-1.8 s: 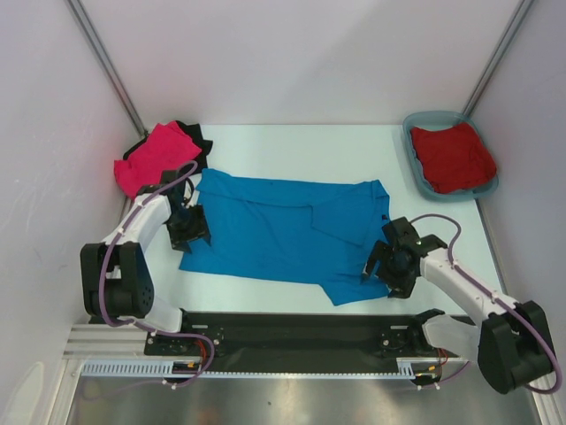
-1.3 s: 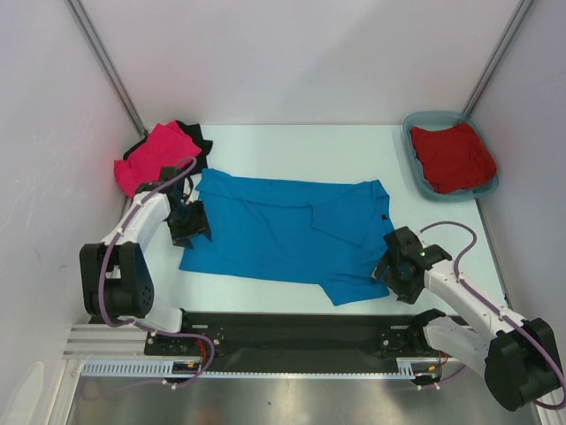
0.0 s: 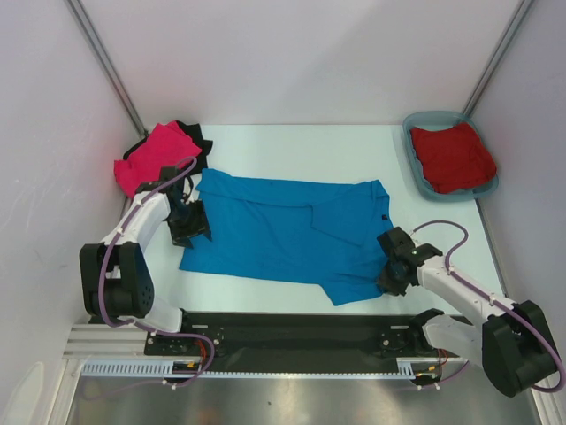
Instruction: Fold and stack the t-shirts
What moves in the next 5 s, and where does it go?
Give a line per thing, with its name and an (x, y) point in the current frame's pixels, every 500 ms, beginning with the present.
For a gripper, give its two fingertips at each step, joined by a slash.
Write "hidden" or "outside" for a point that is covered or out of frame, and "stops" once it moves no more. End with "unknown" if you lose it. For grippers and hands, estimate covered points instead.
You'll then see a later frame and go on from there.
robot's left gripper: (192, 246)/(210, 240) (193, 246)/(211, 240) (194, 246)/(212, 239) (195, 246)/(213, 239) (180, 250)/(199, 243) (179, 262)/(198, 256) (182, 269)/(197, 264) (182, 272)/(195, 267) (179, 269)/(193, 264) (189, 266)/(192, 264) (191, 265)/(191, 265)
robot's right gripper: (381, 288)/(384, 290) (384, 293)/(384, 293) (391, 283)/(391, 283) (392, 269)/(392, 269) (389, 278)/(389, 278) (387, 275)/(387, 275) (386, 273)/(386, 273) (385, 272)/(385, 272) (382, 271)/(382, 271) stops

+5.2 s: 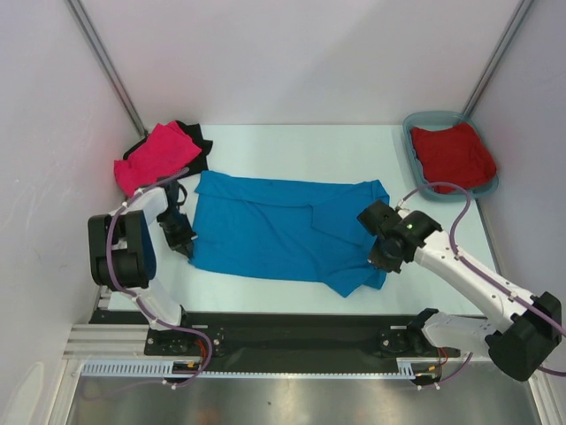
blue t-shirt: (292, 231) (294, 228) (297, 223) (295, 220) (294, 220) stops
robot's left gripper: (191, 256)/(191, 256) (192, 236)/(192, 236) (193, 222)/(193, 222) (199, 231)/(199, 231) (202, 236)/(202, 236) (208, 223)/(208, 223) (213, 222)/(213, 222) (219, 215)/(219, 215) (210, 213)/(210, 213) (205, 207)/(205, 207) (201, 210)/(201, 210)
robot's right gripper: (378, 266)/(378, 266) (376, 248)/(376, 248) (377, 234)/(377, 234) (368, 214)/(368, 214) (367, 228)/(367, 228) (369, 231)/(369, 231) (374, 226)/(374, 226) (372, 226)/(372, 226) (373, 226)/(373, 226) (374, 226)/(374, 226) (380, 219)/(380, 219)

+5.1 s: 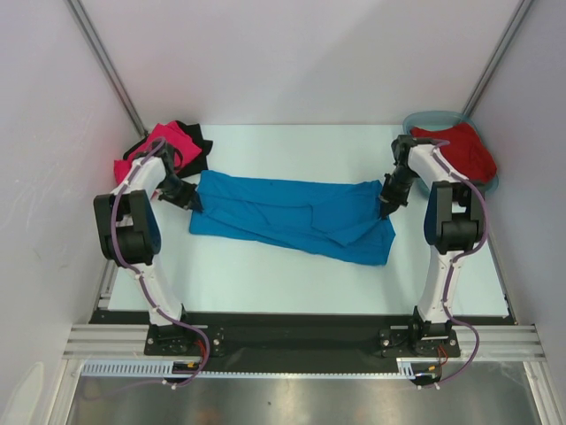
robot's left gripper: (200, 211)/(200, 211) (199, 210)/(199, 210) (204, 204)/(204, 204) (204, 201)/(205, 200) (196, 204)/(201, 196) (197, 197)/(203, 189) (203, 201)/(209, 194) (202, 203)/(209, 196) stops
robot's right gripper: (381, 218)/(381, 218) (387, 218)/(387, 218) (390, 213)/(390, 213) (386, 199)/(396, 204) (382, 191)/(408, 203) (354, 192)/(378, 206) (342, 195)/(360, 209) (339, 206)/(356, 218) (346, 218)/(353, 221) (346, 203)/(346, 203) (343, 194)/(360, 203)

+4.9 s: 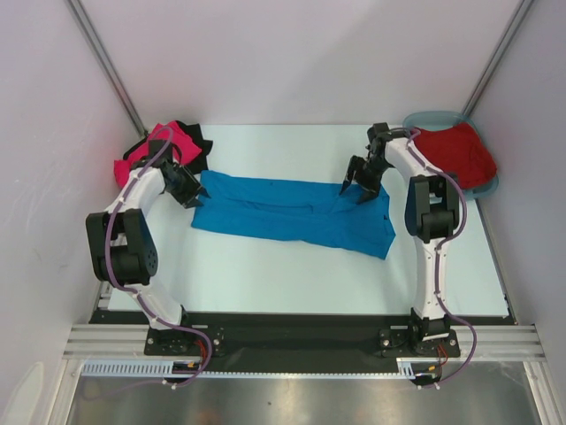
robot's left gripper: (203, 204)/(209, 197) (207, 199)/(214, 193) (235, 176)/(243, 172) (240, 179)/(247, 175) (241, 186)/(249, 184) (233, 177)/(242, 176) (231, 193)/(237, 193) (230, 194)/(238, 194) (232, 188)/(232, 188) (235, 195)/(235, 195) (235, 194)/(235, 194)
robot's right gripper: (341, 194)/(357, 203) (361, 193)/(382, 200) (351, 221)/(372, 226) (349, 220)/(370, 225) (346, 220)/(367, 225) (346, 220)/(367, 225) (349, 221)/(365, 224) (348, 213)/(372, 217) (359, 208)/(359, 208) (357, 216)/(357, 216) (358, 216)/(358, 216)

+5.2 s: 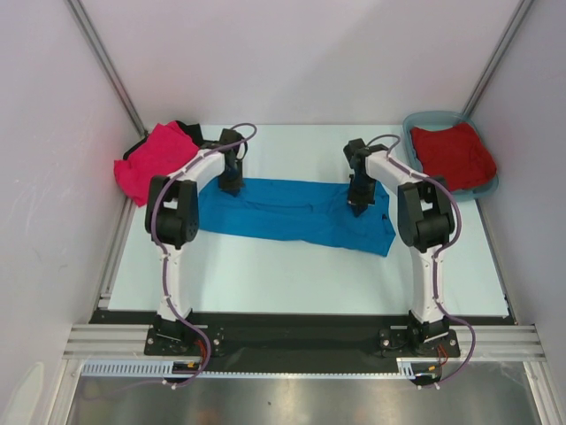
blue t-shirt: (296, 212) (295, 212) (296, 224) (296, 232) (293, 230) (293, 228) (293, 228) (295, 229) (306, 234) (317, 237) (321, 238)
robot's left gripper: (236, 196)/(236, 196) (236, 209)/(236, 209) (247, 234)/(247, 234) (258, 269)/(258, 269) (289, 274)/(289, 274) (280, 251)/(280, 251) (251, 262)/(251, 262) (253, 269)/(253, 269) (277, 286)/(277, 286) (318, 290)/(318, 290) (296, 210)/(298, 210)
robot's right gripper: (358, 215)/(358, 215) (358, 210)/(358, 210) (353, 200)/(353, 200) (340, 190)/(340, 190) (325, 181)/(325, 181) (325, 175)/(325, 175) (327, 175)/(327, 175) (330, 177)/(330, 177) (330, 174)/(330, 174) (327, 172)/(327, 172) (336, 143)/(344, 148)

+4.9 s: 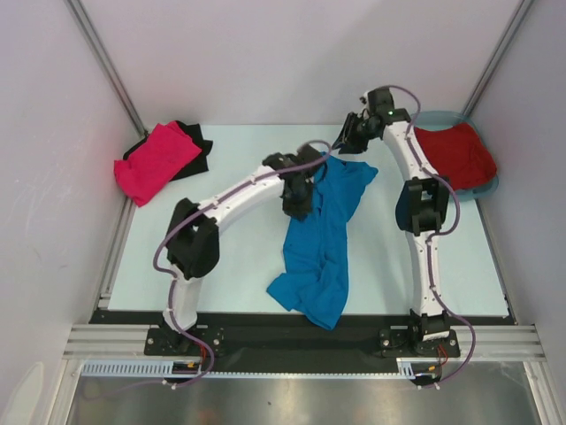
blue t-shirt: (321, 238) (321, 238) (321, 238) (321, 238) (321, 238) (321, 238) (321, 238) (321, 238) (321, 238) (319, 236) (307, 223)
robot's left gripper: (300, 219)/(302, 219) (267, 182)/(276, 179) (275, 184)/(283, 180) (286, 153)/(291, 147) (299, 164)/(304, 158) (314, 179)/(320, 173) (298, 170)/(306, 166) (297, 170)/(305, 166) (310, 173)/(317, 169) (310, 168)/(310, 168) (278, 151)/(283, 146)
robot's right gripper: (333, 149)/(340, 153) (348, 166)/(368, 175) (353, 174)/(372, 185) (360, 170)/(379, 182) (361, 174)/(380, 186) (357, 179)/(376, 191) (353, 180)/(372, 192) (353, 180)/(372, 191) (352, 181)/(371, 192) (351, 183)/(371, 193) (347, 179)/(366, 190)

